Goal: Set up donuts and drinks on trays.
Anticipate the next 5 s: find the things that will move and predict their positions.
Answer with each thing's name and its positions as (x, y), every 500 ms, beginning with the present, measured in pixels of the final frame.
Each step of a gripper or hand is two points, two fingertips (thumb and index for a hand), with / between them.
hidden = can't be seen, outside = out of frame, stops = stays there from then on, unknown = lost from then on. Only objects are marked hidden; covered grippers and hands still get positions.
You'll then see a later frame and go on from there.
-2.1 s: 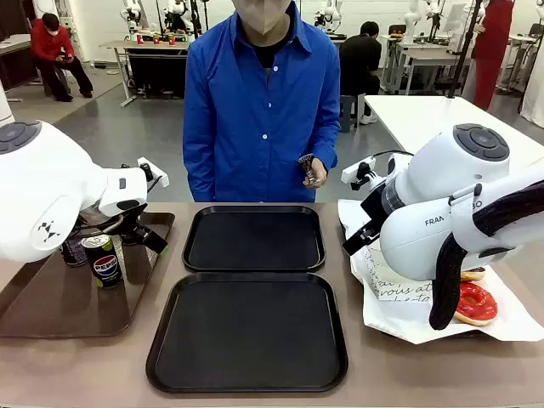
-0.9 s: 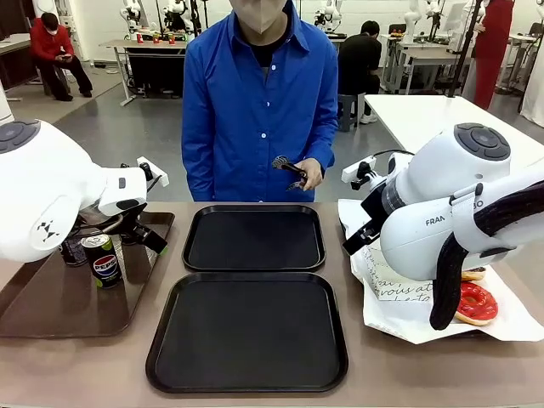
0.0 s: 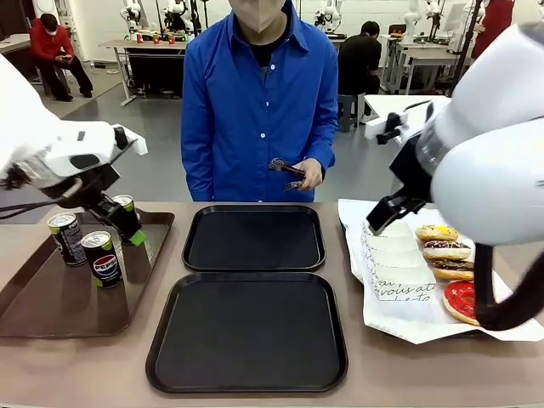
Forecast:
yellow frosted donut: (437, 234) (437, 234) (437, 234) (437, 234) (437, 234) (437, 234) (437, 234) (437, 234) (436, 234) (435, 228) (429, 200)
metal tongs: (293, 174) (293, 173) (293, 173) (294, 173) (294, 174) (295, 174) (308, 175) (373, 174) (465, 183) (478, 189) (458, 176)
hand on the right: (293, 167)/(300, 187) (293, 167)/(299, 186) (294, 167)/(300, 187) (295, 168)/(301, 188) (295, 168)/(300, 188) (295, 168)/(301, 189) (309, 168)/(316, 188) (376, 166)/(386, 181) (465, 173)/(480, 186) (477, 182)/(488, 196) (456, 168)/(469, 182)
robot's left gripper: (138, 242)/(110, 223) (122, 247)/(94, 227) (105, 209)/(81, 215) (16, 183)/(14, 219) outside outside stops
robot's right gripper: (415, 213)/(378, 232) (452, 223)/(410, 244) (475, 228)/(446, 213) (530, 223)/(542, 178) outside outside outside stops

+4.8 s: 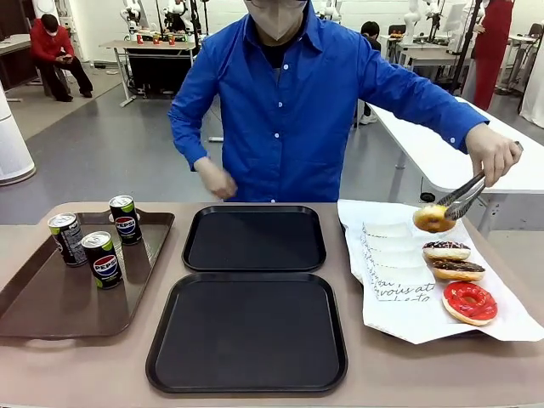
yellow frosted donut: (434, 218) (422, 173) (360, 171) (299, 169) (258, 176) (264, 196) (283, 226) (292, 241) stops
white paper box with script: (388, 235) (388, 235) (335, 220) (282, 205) (252, 196) (265, 209) (284, 236) (292, 249) stops
metal tongs: (478, 181) (428, 169) (378, 169) (329, 168) (297, 171) (320, 165) (338, 157) (331, 158) (314, 158) (312, 159) (332, 163)
hand on the left: (235, 186)/(230, 195) (348, 204)/(356, 211) (306, 194)/(309, 204) (263, 184)/(261, 196) (239, 177)/(235, 190) (246, 193)/(246, 205) (263, 223)/(265, 236) (244, 207)/(242, 217) outside outside outside
hand on the right: (476, 174)/(489, 185) (427, 159)/(440, 177) (384, 161)/(393, 176) (342, 162)/(345, 175) (310, 166)/(311, 176) (320, 165)/(323, 177) (332, 161)/(335, 175) (327, 162)/(327, 176) (314, 164)/(313, 178) (314, 164)/(315, 178) (335, 165)/(341, 178)
robot's left gripper: outside outside (33, 181)/outside (93, 207)/(47, 206) (102, 208)/(57, 208) (103, 212)/(58, 211) (109, 237)/(65, 234) (118, 236)/(75, 235) (121, 244)/(79, 243) (121, 248)/(79, 247) (119, 253)/(77, 253)

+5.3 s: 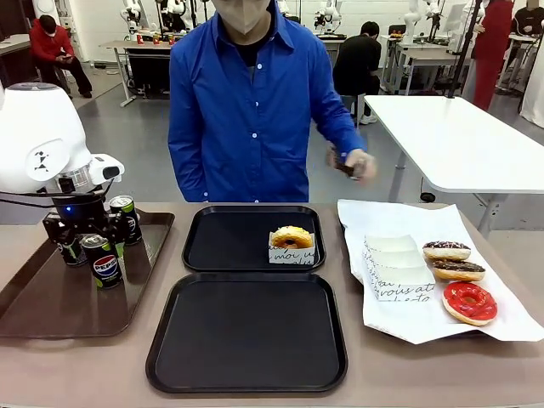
chocolate donut with white sprinkles: (446, 251) (446, 251) (444, 239) (442, 227) (436, 201) (422, 167) (389, 147) (317, 144) (270, 157) (247, 172) (249, 186)
white paper box with script: (392, 251) (392, 251) (392, 251) (392, 251) (392, 251) (388, 248) (340, 220) (260, 194) (236, 190) (237, 189) (249, 195)
black and lime Pepsi can: (103, 259) (101, 260) (89, 239) (76, 219) (76, 205) (110, 198) (167, 201) (123, 219) (81, 224) (86, 219) (108, 215)
metal tongs: (344, 166) (450, 185) (456, 188) (462, 190) (448, 183) (416, 166) (392, 158) (338, 156) (303, 157) (288, 159) (290, 157)
hand on the left: outside outside outside outside (305, 190)/(309, 201) (363, 216)/(367, 229) (323, 203)/(322, 218) (248, 177)/(244, 192) (226, 173)/(220, 187) (226, 170)/(221, 184) outside
hand on the right: (348, 165)/(356, 178) (451, 174)/(470, 182) (457, 178)/(475, 185) (462, 181)/(481, 188) (444, 176)/(460, 185) (405, 163)/(418, 177) (386, 158)/(394, 173) (344, 158)/(347, 170) (313, 158)/(317, 169) (299, 159)/(302, 169) (298, 159)/(301, 169)
robot's left gripper: (117, 255)/(81, 255) (112, 258)/(95, 259) (112, 245)/(85, 246) (89, 201)/(58, 202) (89, 204)/(59, 204) (128, 192)/(100, 190) (189, 197)/(166, 194) (166, 213)/(145, 209) (72, 227)/(50, 220) (91, 223)/(70, 216) (129, 212)/(108, 207)

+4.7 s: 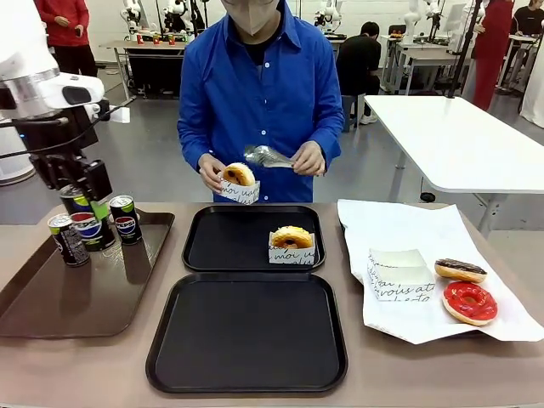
chocolate donut with white sprinkles: (238, 178) (256, 191) (275, 204) (293, 217) stops
white paper box with script: (238, 188) (256, 200) (275, 212) (293, 224) stops
black and lime Pepsi can: (88, 218) (121, 214) (154, 210) (188, 207) (196, 216) (204, 226) (208, 231) stops
metal tongs: (281, 160) (296, 156) (310, 152) (324, 148) (327, 150) (330, 151) (361, 162) (432, 187) (497, 214) (506, 241) (502, 224)
hand on the right: (293, 160)/(296, 169) (301, 158)/(304, 169) (310, 156)/(312, 169) (318, 154)/(320, 168) (320, 156)/(321, 170) (322, 158)/(322, 171) (354, 165)/(357, 177) (429, 179)/(445, 191) (496, 202)/(519, 217) (513, 243)/(525, 246) (507, 221)/(519, 224)
robot's left gripper: (103, 216)/(83, 210) (141, 211)/(119, 206) (167, 209)/(145, 204) (201, 206)/(180, 202) (218, 228)/(197, 224) (226, 230)/(199, 222) (221, 218)/(187, 210) (203, 215)/(165, 206) (172, 229)/(133, 221) (172, 228)/(134, 220) (121, 177)/(80, 179)

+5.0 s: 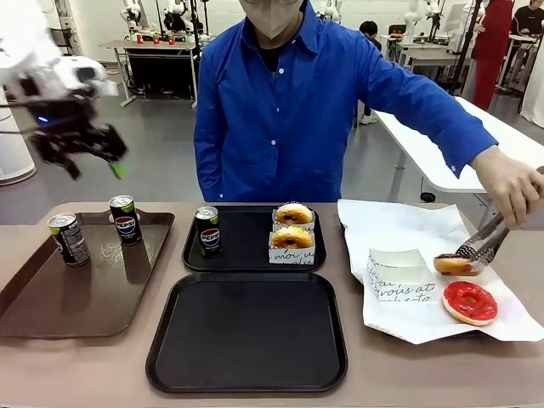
chocolate glazed donut: (459, 265) (434, 232) (409, 199) (398, 180) (396, 172) (394, 164) (351, 146) (277, 136) (253, 145) (245, 154) (260, 211)
white paper box with script: (397, 266) (397, 266) (397, 266) (389, 258) (377, 245) (364, 231) (300, 204) (242, 182) (242, 177) (242, 170) (259, 222)
black and lime Pepsi can: (69, 240) (69, 240) (69, 240) (69, 240) (69, 240) (69, 240) (69, 240) (69, 240) (70, 232) (72, 223) (69, 222)
metal tongs: (502, 224) (456, 206) (411, 188) (390, 180) (386, 178) (382, 177) (352, 165) (307, 154) (300, 152) (303, 148) (317, 148)
hand on the left: outside outside (233, 181)/(230, 190) (254, 187)/(251, 198) (288, 198)/(285, 211) (323, 208)/(319, 225) (285, 188)/(280, 204) (233, 164)/(226, 177) (230, 159)/(225, 170) (226, 153)/(224, 162) (239, 203)/(238, 219)
hand on the right: (507, 221)/(519, 224) (456, 203)/(468, 209) (405, 186)/(417, 193) (382, 177)/(392, 186) (377, 176)/(386, 185) (372, 174)/(379, 183) (351, 164)/(354, 176) (318, 153)/(317, 165) (312, 151)/(312, 164) (315, 151)/(316, 164) (322, 151)/(325, 164)
robot's left gripper: (121, 177)/(80, 179) (62, 175)/(18, 178) (66, 178)/(23, 182) (69, 198)/(27, 196) (72, 217)/(31, 215) (80, 224)/(40, 222) (86, 232)/(47, 230) (77, 237)/(66, 237) (71, 238)/(69, 238) (86, 222)/(61, 221) (70, 219)/(44, 215)

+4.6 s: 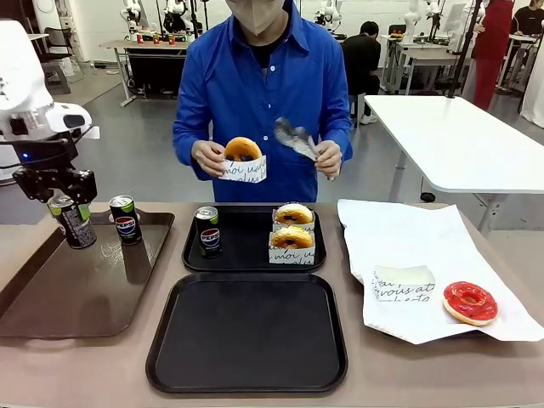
chocolate glazed donut: (243, 156) (264, 225) (286, 295) (303, 350) stops
white paper box with script: (242, 168) (263, 236) (284, 304) (301, 358) stops
white paper box with script: (404, 284) (404, 284) (404, 284) (404, 284) (404, 284) (404, 284) (404, 284) (404, 284) (404, 284) (379, 265) (330, 229)
black and lime Pepsi can: (72, 221) (69, 222) (65, 223) (62, 225) (72, 229) (114, 249) (146, 273) (153, 270) (174, 265) (156, 270) (104, 263)
metal tongs: (303, 147) (320, 148) (337, 149) (348, 150) (332, 148) (308, 146) (310, 145) (331, 149) (353, 153) (365, 160) (372, 169)
hand on the left: (225, 151)/(224, 161) (242, 216)/(242, 234) (259, 281)/(261, 306) (265, 300)/(268, 327) (227, 173)/(228, 183) (195, 198)/(191, 203) (204, 196)/(200, 202) (254, 187)/(254, 195) (341, 230)/(338, 243) (367, 261)/(360, 275) (311, 214)/(309, 231)
hand on the right: (315, 150)/(316, 164) (324, 151)/(327, 164) (332, 151)/(337, 165) (336, 151)/(344, 165) (322, 152)/(331, 167) (304, 151)/(310, 165) (308, 152)/(311, 165) (324, 155)/(330, 168) (339, 157)/(348, 170) (350, 159)/(360, 171) (356, 167)/(367, 178)
robot's left gripper: (85, 218)/(60, 217) (70, 220)/(44, 216) (74, 222)/(49, 218) (75, 221)/(49, 217) (82, 224)/(57, 220) (125, 247)/(103, 237) (157, 278)/(139, 264) (156, 276)/(137, 262) (189, 265)/(170, 252) (157, 264)/(139, 252) (116, 263)/(97, 251)

